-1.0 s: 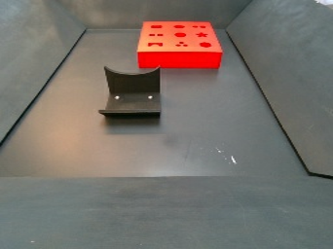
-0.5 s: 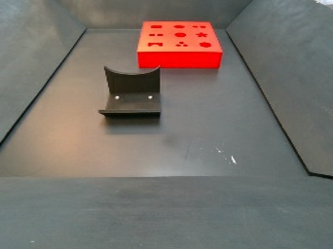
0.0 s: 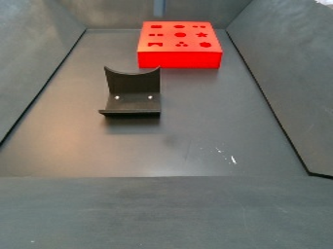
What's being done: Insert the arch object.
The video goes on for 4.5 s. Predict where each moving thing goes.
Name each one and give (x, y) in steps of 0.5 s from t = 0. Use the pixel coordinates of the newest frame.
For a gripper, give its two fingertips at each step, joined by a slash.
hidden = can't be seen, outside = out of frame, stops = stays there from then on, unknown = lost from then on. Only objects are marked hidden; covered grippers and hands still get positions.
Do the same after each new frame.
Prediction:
blue arch-shaped peg: (159, 0) (154, 5) (151, 8) (151, 10) (150, 13) (152, 20) (156, 22) (155, 23) (155, 26) (156, 28)
robot gripper: outside outside (153, 7)/(151, 4) (152, 8)/(151, 6) (150, 12)/(150, 9) (152, 19)/(152, 15) (155, 20)/(156, 17) (155, 21)/(156, 18) (155, 23)/(156, 20) (156, 25)/(157, 22)

